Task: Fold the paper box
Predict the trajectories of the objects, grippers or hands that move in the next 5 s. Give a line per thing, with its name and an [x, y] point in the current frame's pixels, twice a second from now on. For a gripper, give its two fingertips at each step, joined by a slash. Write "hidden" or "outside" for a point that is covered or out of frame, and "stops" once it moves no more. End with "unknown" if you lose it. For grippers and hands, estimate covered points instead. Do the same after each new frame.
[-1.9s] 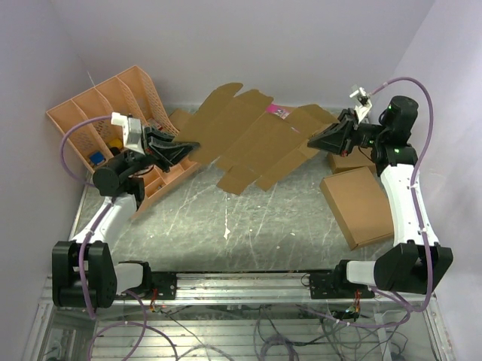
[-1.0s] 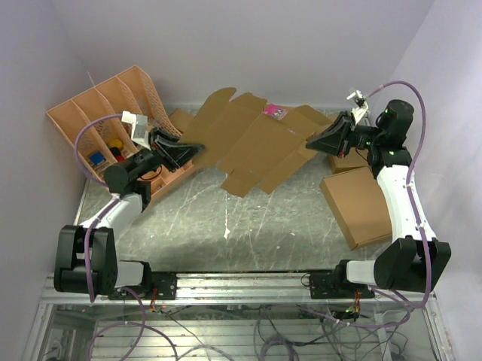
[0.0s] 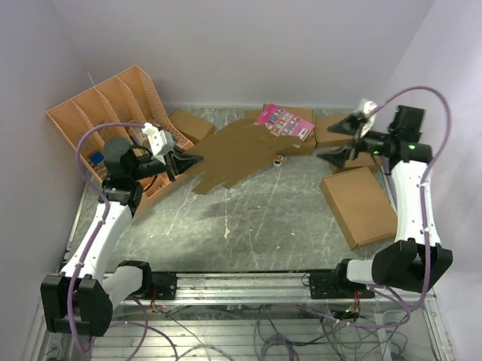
brown cardboard box blank: [241, 152] [242, 161] [241, 163] [241, 169] [240, 185] [238, 191] [237, 193] [237, 200] [245, 213] [244, 213] [241, 208]
robot's left gripper: [202, 158]/[202, 158] [205, 162]/[205, 162] [206, 161]/[206, 161] [214, 165]/[214, 165] [224, 179]/[224, 179] [227, 183]/[227, 183] [224, 184]/[224, 184] [225, 190]/[225, 190] [224, 193]/[224, 193] [223, 192]/[223, 192] [221, 188]/[221, 188]
robot's right gripper: [317, 154]/[326, 129] [294, 168]/[303, 144] [288, 159]/[290, 154] [285, 169]/[286, 168] [282, 181]/[282, 180] [277, 186]/[278, 186] [277, 189]/[278, 188] [277, 200]/[278, 199] [278, 191]/[282, 186] [285, 198]/[294, 188] [285, 192]/[285, 192]

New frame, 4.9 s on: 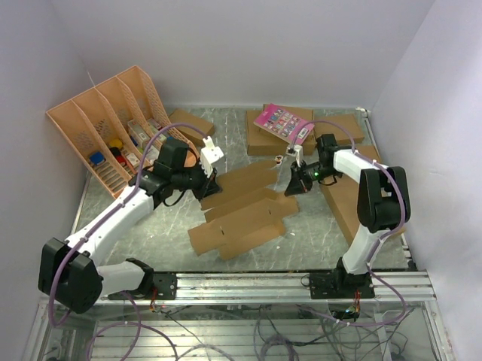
brown cardboard box blank: [242, 211] [233, 181] [227, 185] stops
robot's left gripper: [222, 190]/[222, 190] [218, 166]/[218, 166] [216, 185]/[216, 185] [217, 186]/[217, 186] stops
robot's right gripper: [285, 194]/[286, 193] [276, 163]/[276, 162] [270, 175]/[270, 174] [265, 182]/[266, 181] [261, 189]/[263, 186] [260, 192]/[262, 186] [261, 199]/[263, 185] [260, 194]/[260, 187] [261, 189]/[261, 187] [258, 192]/[262, 183] [256, 185]/[260, 176]

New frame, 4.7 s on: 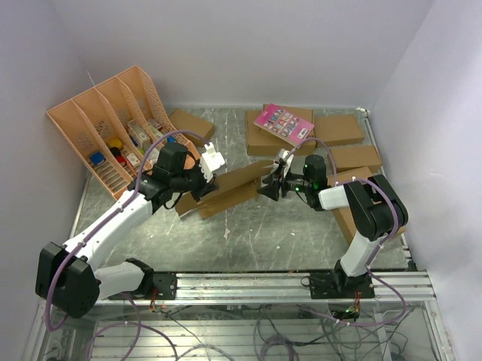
brown cardboard box blank: [225, 188] [225, 188] [225, 188] [224, 188] [232, 193] [240, 197] [250, 215] stops
robot's left gripper: [219, 188]/[219, 188] [220, 189]/[220, 189] [220, 189]/[220, 189] [218, 189]/[218, 189] [217, 184]/[217, 184] [212, 180]/[222, 186] [212, 186]/[224, 187] [227, 194]/[228, 194] stops
robot's right gripper: [258, 190]/[262, 181] [255, 188]/[259, 179] [252, 183]/[255, 177] [250, 181]/[252, 177] [251, 177]/[252, 176] [259, 181]/[259, 180] [276, 204]/[277, 203] [278, 205]/[278, 204] [281, 211]/[284, 206] [278, 210]/[281, 204] [280, 206]/[280, 205]

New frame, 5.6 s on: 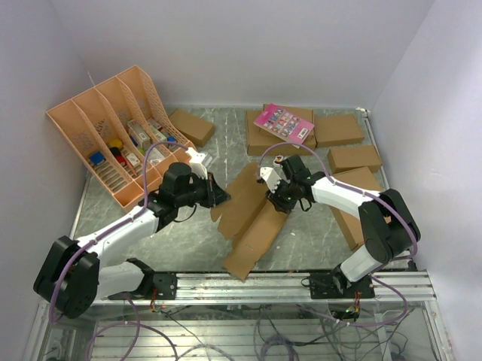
brown cardboard box blank: [250, 218] [251, 217] [253, 216] [256, 216] [262, 208] [263, 208] [264, 207] [264, 206] [263, 205] stops
robot's left gripper: [230, 197]/[230, 197] [229, 197]/[229, 197] [231, 195]/[231, 195] [235, 189]/[236, 190] [223, 182]/[228, 184] [213, 209]/[213, 209] [237, 220]/[237, 220] [247, 221]/[248, 222] [245, 220]/[247, 221] [245, 221]/[247, 224] [242, 217]/[248, 225]
robot's right gripper: [276, 209]/[279, 204] [275, 209]/[280, 201] [277, 206]/[280, 201] [278, 204]/[279, 203] [284, 198]/[285, 197] [284, 198]/[285, 197] [284, 198]/[285, 197] [284, 199]/[285, 198] [283, 197]/[284, 197] stops

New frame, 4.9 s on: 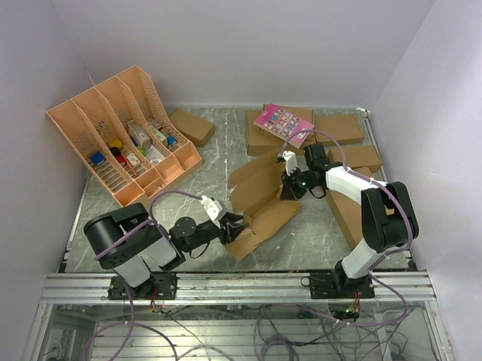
brown cardboard box blank: [262, 204] [256, 203] [269, 213] [271, 214] [271, 213] [269, 209] [268, 200] [274, 186] [275, 173] [277, 163] [277, 164]
robot's left gripper: [243, 216]/[248, 223] [239, 209]/[247, 222] [222, 199]/[234, 221] [238, 212]/[246, 231] [249, 209]/[255, 227] [255, 210]/[258, 218] [251, 209]/[251, 209] [226, 192]/[237, 201] [244, 205]/[245, 206] [251, 196]/[253, 196] [263, 197]/[265, 197]
robot's right gripper: [280, 198]/[281, 198] [275, 196]/[276, 196] [276, 197]/[277, 196] [277, 197]/[277, 196] [277, 197]/[277, 196] [278, 194]/[278, 194] [281, 194]/[282, 193] [291, 187]/[292, 187] [294, 179]/[295, 179] stops

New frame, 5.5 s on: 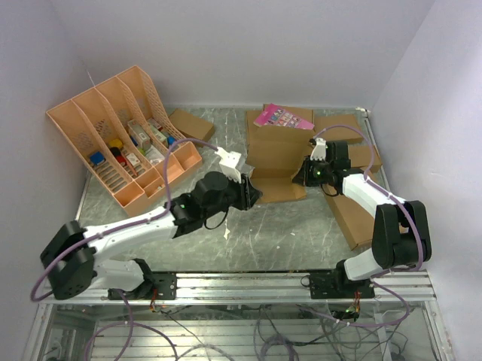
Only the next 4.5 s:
brown cardboard box blank: [278, 165] [275, 168] [275, 167] [275, 166] [269, 169] [267, 171] [267, 172] stops
robot's left gripper: [256, 190]/[262, 193] [204, 196]/[223, 194] [224, 197]/[232, 196] [238, 193]/[238, 193] [247, 196]/[249, 196] [239, 198]/[249, 198] [240, 191]/[249, 190] [244, 191]/[247, 191] [239, 197]/[245, 195] [237, 200]/[246, 198]
robot's right gripper: [294, 180]/[295, 180] [297, 178]/[298, 178] [299, 177]/[300, 177] [297, 176]/[298, 176] [291, 181]/[292, 181] [289, 184]/[290, 184] [288, 186]/[289, 186] stops

